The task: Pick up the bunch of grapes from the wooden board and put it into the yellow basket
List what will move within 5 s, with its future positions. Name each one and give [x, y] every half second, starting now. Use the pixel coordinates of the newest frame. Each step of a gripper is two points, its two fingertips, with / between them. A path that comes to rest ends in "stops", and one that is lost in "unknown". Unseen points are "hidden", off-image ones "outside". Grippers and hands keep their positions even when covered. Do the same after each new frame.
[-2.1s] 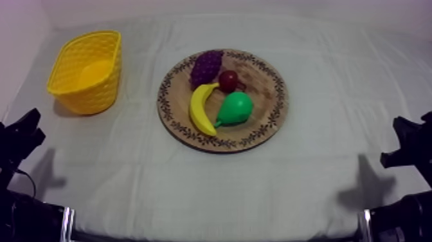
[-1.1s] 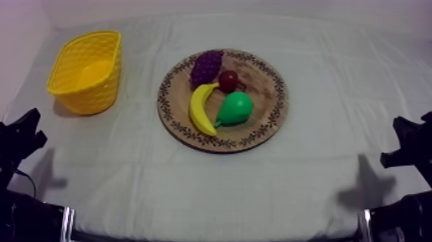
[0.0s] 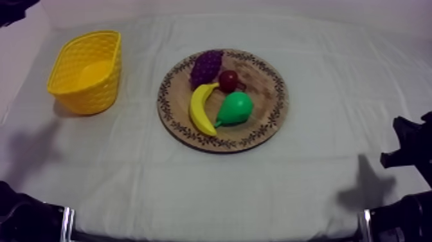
robot's left gripper: [37, 5]/[37, 5] outside outside outside [170, 6]/[170, 6] [182, 21]/[182, 21] [192, 35]/[192, 35] [184, 40]/[203, 49] [173, 43]/[212, 57] [175, 46]/[212, 58] [186, 55]/[221, 67]

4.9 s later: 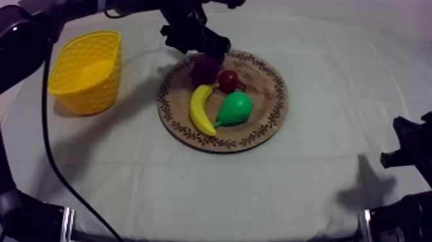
purple grape bunch: [206, 69] [206, 69] [206, 70] [208, 69] [202, 64] [173, 60] [132, 57] [91, 54] [82, 60] [91, 70] [92, 72]
robot's left gripper: [185, 54]/[220, 66] [191, 63]/[222, 74] [193, 66]/[221, 76] [198, 67]/[220, 75] [195, 65]/[217, 72] [161, 54]/[186, 59] [96, 71]/[121, 72] [60, 67]/[83, 63] [76, 54]/[97, 51] [83, 72]/[103, 69] [81, 73]/[105, 68]

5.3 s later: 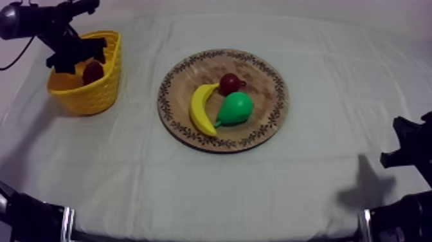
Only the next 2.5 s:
robot's left gripper: [75, 73]/[108, 67] [69, 73]/[103, 66] [54, 80]/[79, 74] [39, 121]/[55, 118] [43, 134]/[50, 134] [42, 123]/[42, 123]

